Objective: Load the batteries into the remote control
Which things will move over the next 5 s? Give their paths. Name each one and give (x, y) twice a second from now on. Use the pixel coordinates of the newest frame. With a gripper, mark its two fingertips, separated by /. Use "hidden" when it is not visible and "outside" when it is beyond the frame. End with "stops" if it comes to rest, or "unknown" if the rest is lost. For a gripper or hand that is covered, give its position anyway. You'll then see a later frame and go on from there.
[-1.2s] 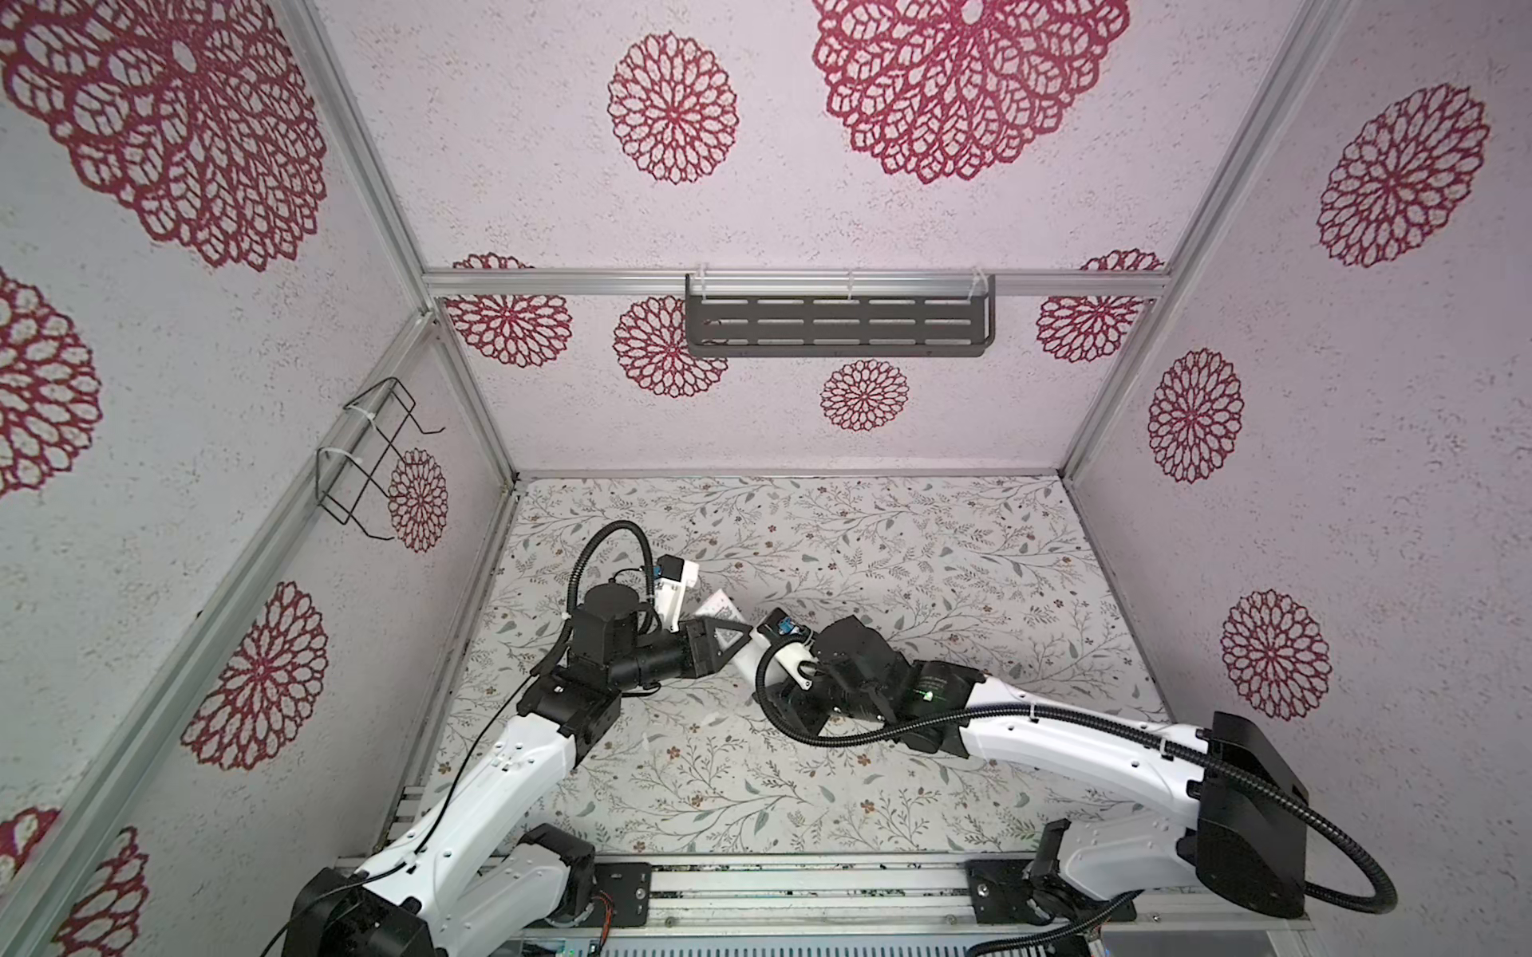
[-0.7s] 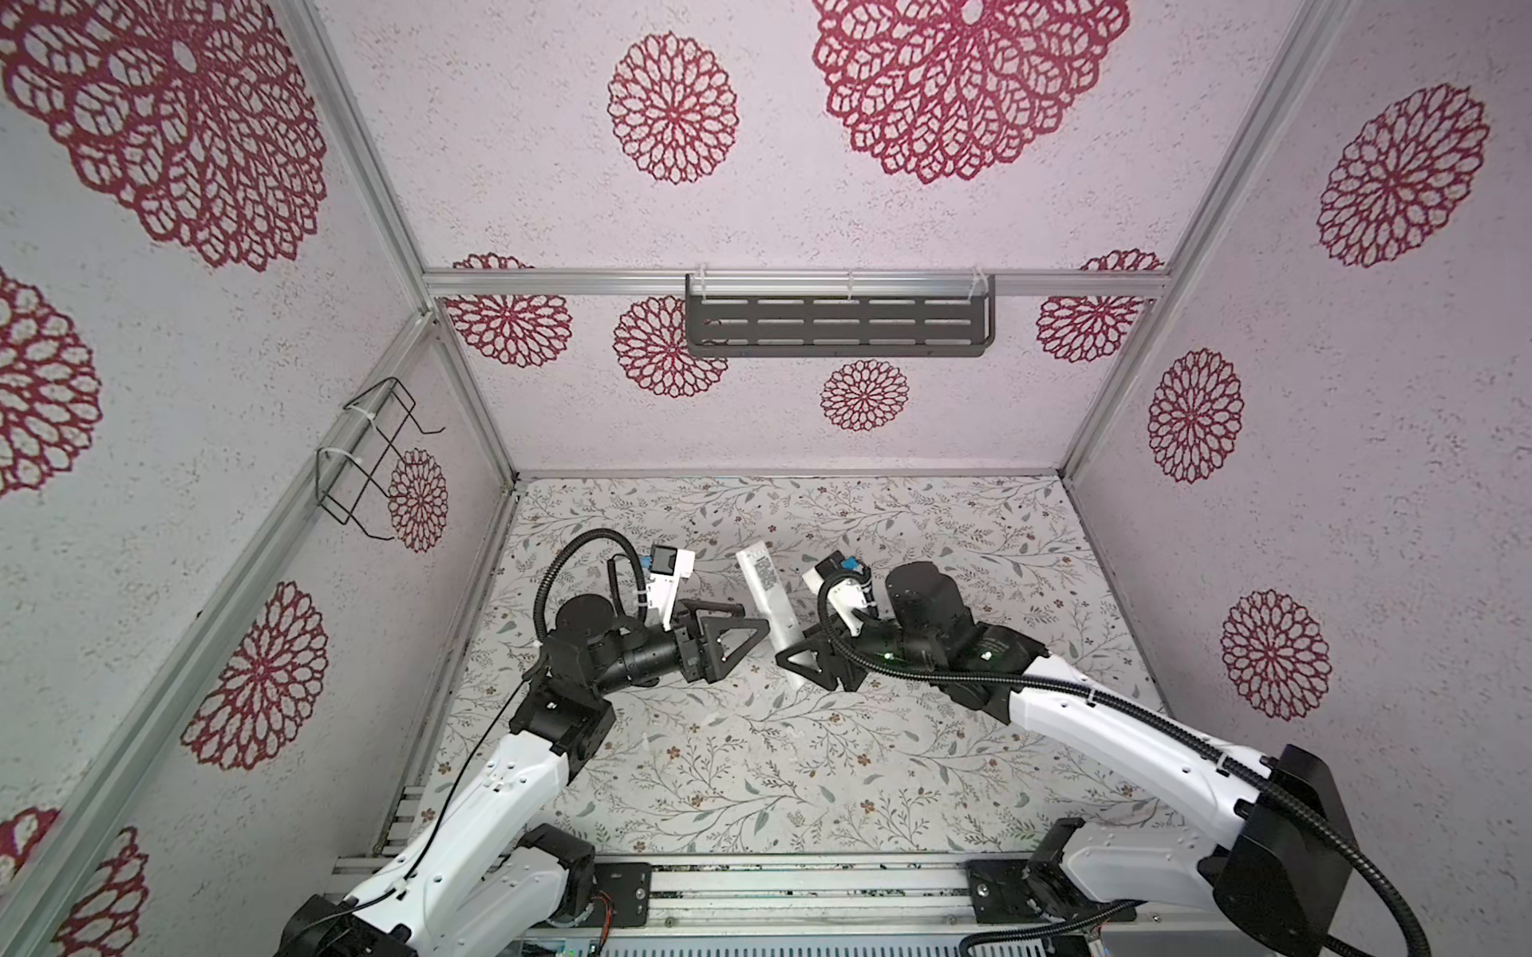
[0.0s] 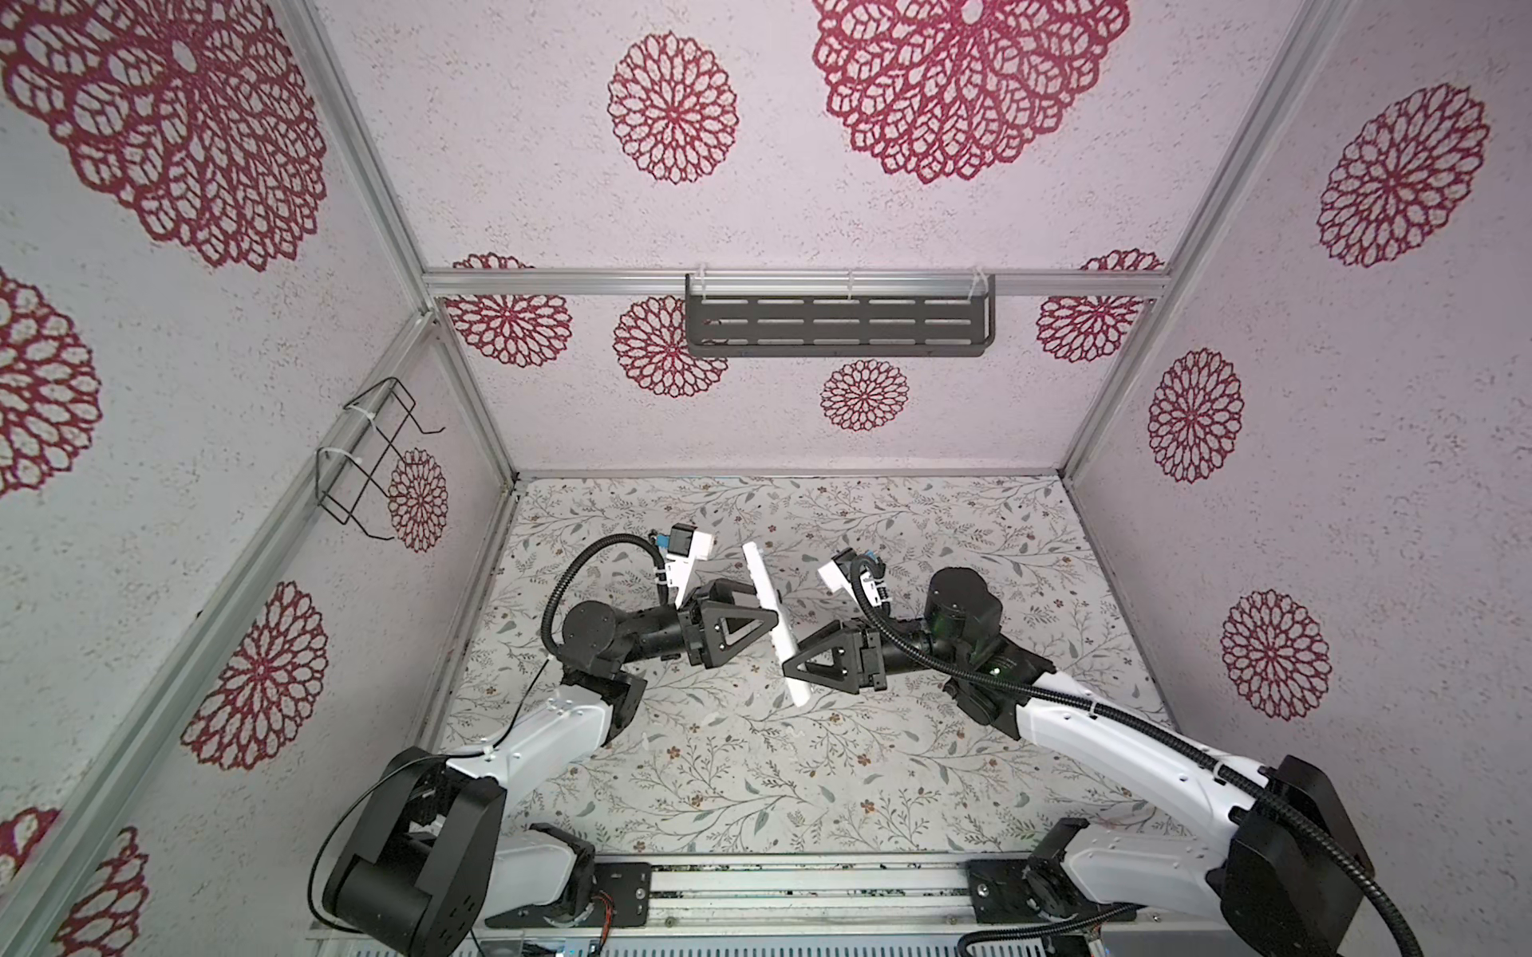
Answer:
white remote control: (775, 624) (780, 620) (783, 623) (782, 624) (772, 628) (757, 638) stops
robot's left gripper: (779, 597)/(775, 616) (782, 600)/(779, 611) (781, 602)/(783, 613) (774, 614)/(782, 620) (760, 622)/(775, 623) (741, 633)/(763, 628) (726, 638)/(754, 634) (733, 640)/(761, 637) (734, 640)/(764, 636) (705, 606)/(759, 598) (540, 575)/(601, 559)
robot's right gripper: (785, 668)/(782, 660) (787, 665)/(785, 656) (787, 667)/(787, 655) (787, 684)/(798, 665) (795, 689)/(816, 667) (829, 704)/(867, 680) (848, 702)/(890, 675) (851, 713)/(890, 682) (849, 716)/(888, 684) (859, 676)/(906, 646) (933, 619)/(990, 611)

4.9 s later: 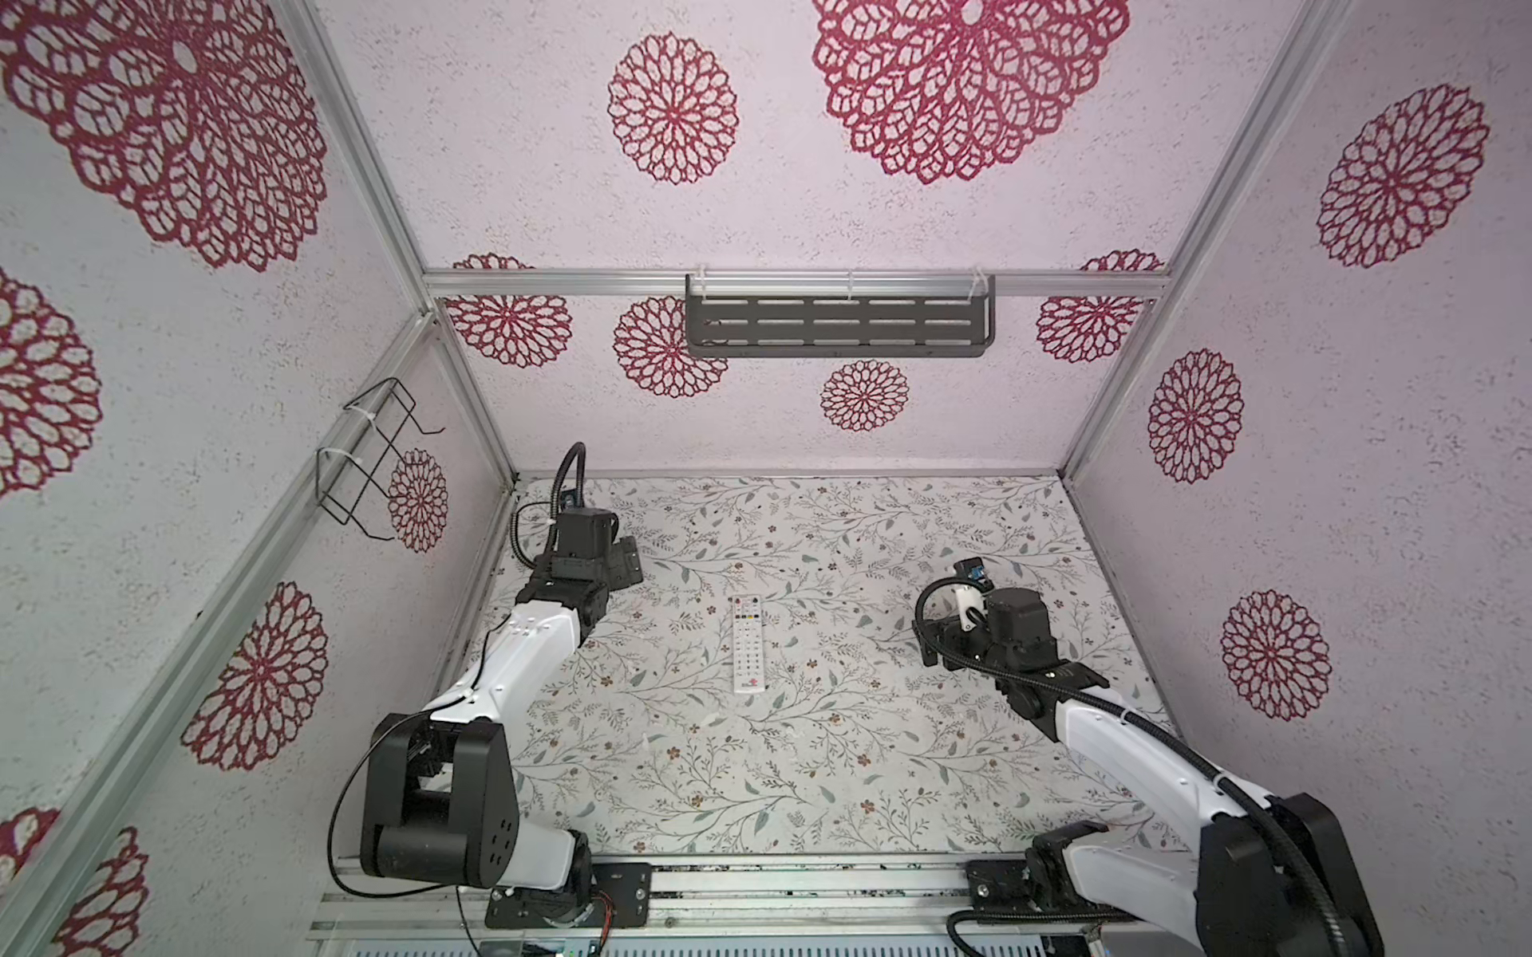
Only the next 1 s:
robot's left gripper: (561, 565)/(622, 551) (529, 604)/(588, 589) (517, 615)/(576, 595)
robot's right gripper: (915, 624)/(972, 611) (962, 616)/(1019, 614) (970, 615)/(1028, 614)

